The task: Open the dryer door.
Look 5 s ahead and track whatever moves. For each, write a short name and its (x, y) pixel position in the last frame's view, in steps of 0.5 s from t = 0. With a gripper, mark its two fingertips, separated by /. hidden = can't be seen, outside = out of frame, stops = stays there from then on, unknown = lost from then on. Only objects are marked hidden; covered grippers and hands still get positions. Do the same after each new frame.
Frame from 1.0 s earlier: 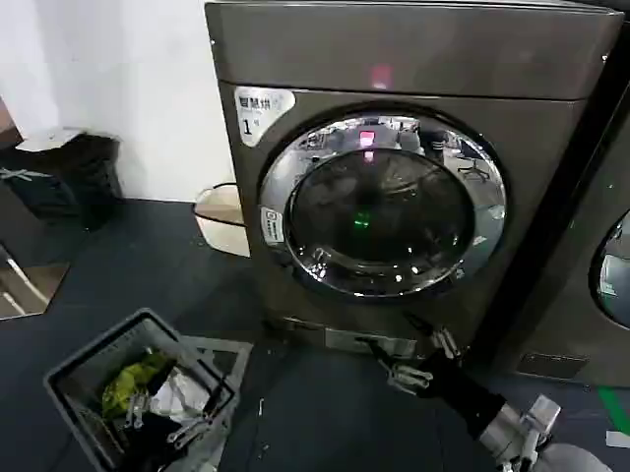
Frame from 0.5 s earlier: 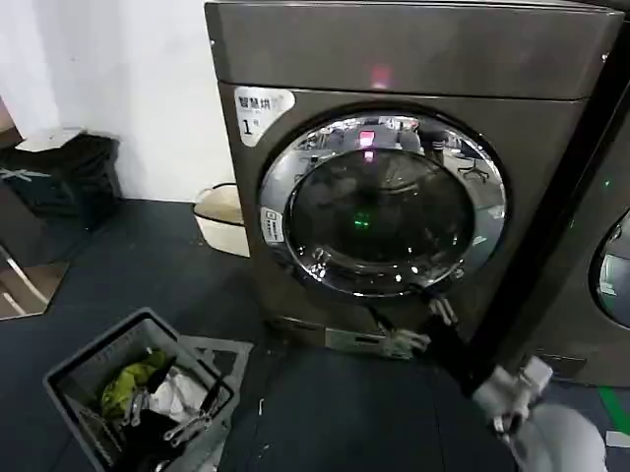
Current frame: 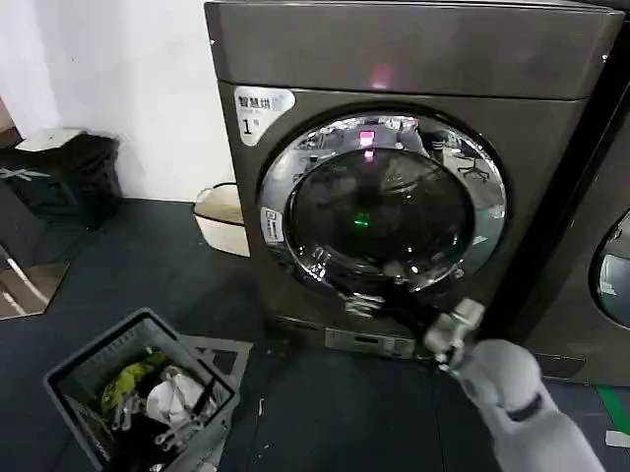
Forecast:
round glass dryer door: (383, 207) (383, 207) (383, 207) (383, 207) (381, 214) (379, 221) (388, 249) (415, 286) (460, 316) (508, 333) (562, 333)
left gripper: (159, 372)/(214, 379) (159, 373)/(214, 379) (159, 373)/(215, 379) (157, 370)/(212, 377) (155, 346)/(201, 356) (152, 322)/(191, 336) (179, 296)/(209, 313) (246, 284)/(267, 306) (341, 294)/(359, 328) (426, 310)/(445, 354) (487, 319)/(508, 369)
right gripper: (325, 279)/(366, 257) (282, 263)/(321, 239) (271, 251)/(309, 232) (262, 242)/(293, 224) (263, 276)/(290, 244) (264, 310)/(287, 264) (299, 372)/(307, 317) (334, 421)/(328, 362) outside outside outside

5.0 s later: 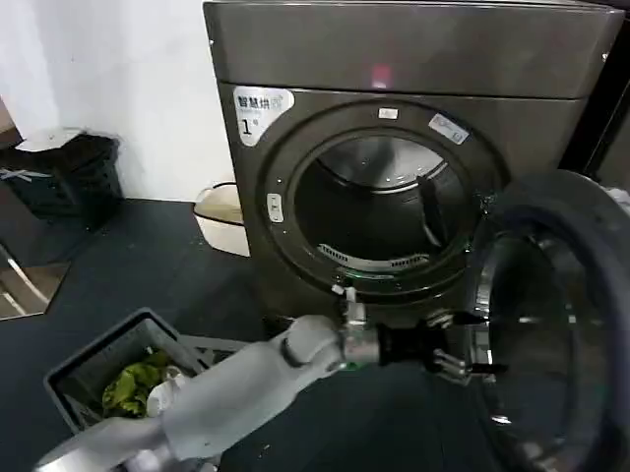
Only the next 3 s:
round glass dryer door: (562, 333) (589, 319) (597, 294) (596, 291) stops
left gripper: (487, 319)/(508, 369) (537, 308)/(564, 351) (506, 264)/(539, 314) (369, 273)/(399, 321) (248, 299)/(263, 340) (173, 346)/(159, 386) (150, 353)/(135, 398)

